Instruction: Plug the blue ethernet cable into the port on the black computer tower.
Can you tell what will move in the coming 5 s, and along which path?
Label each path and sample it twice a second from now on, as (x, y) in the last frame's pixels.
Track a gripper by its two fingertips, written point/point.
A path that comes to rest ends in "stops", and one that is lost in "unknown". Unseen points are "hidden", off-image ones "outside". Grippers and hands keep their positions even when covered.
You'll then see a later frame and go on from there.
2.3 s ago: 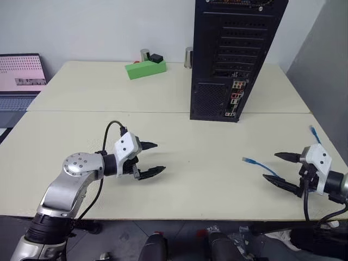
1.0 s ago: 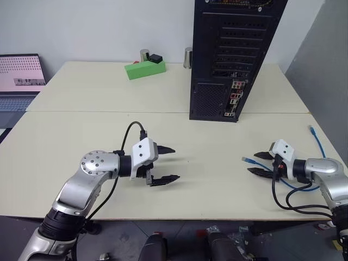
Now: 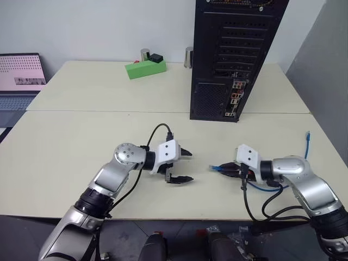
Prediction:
blue ethernet cable: (270, 171) (266, 172) (264, 173) (261, 173) (259, 173) (257, 171) (256, 170) (255, 171) (257, 172) (264, 159) (261, 147)
left gripper: (192, 155)/(194, 179) (197, 160)/(198, 178) (200, 164)/(200, 176) (203, 169)/(202, 173) (200, 169)/(198, 174) (199, 165)/(196, 171) (199, 162)/(197, 169) (198, 161)/(196, 167) (191, 153)/(192, 173) (183, 130)/(197, 147) (191, 111)/(206, 126)
right gripper: (219, 166)/(218, 171) (213, 168)/(213, 174) (212, 167)/(212, 177) (212, 167)/(210, 179) (212, 161)/(207, 176) (204, 162)/(197, 174) (200, 164)/(197, 171) (199, 164)/(197, 168) (204, 162)/(203, 166) (226, 127)/(223, 129) (235, 105)/(232, 108)

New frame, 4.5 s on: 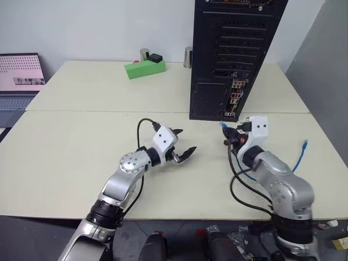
blue ethernet cable: (264, 159) (261, 147) (260, 144) (260, 143) (260, 142) (260, 142) (259, 142) (259, 141) (258, 141) (257, 139) (255, 138)
left gripper: (183, 130)/(197, 147) (191, 111)/(206, 126) (193, 107)/(208, 121) stops
right gripper: (226, 127)/(223, 129) (235, 105)/(232, 108) (237, 99)/(233, 101) (237, 97)/(234, 99) (238, 95)/(234, 98) (238, 96)/(235, 98) (237, 95)/(234, 97) (236, 94)/(233, 96) (235, 93)/(232, 96) (235, 91)/(228, 93) (237, 88)/(222, 89)

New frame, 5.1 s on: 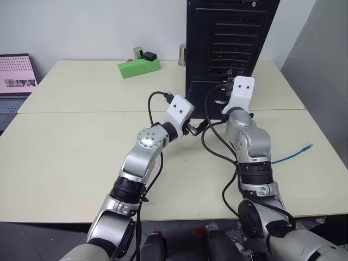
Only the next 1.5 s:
left gripper: (194, 106)/(209, 119) (186, 102)/(200, 116) (184, 103)/(200, 116) (184, 104)/(201, 117)

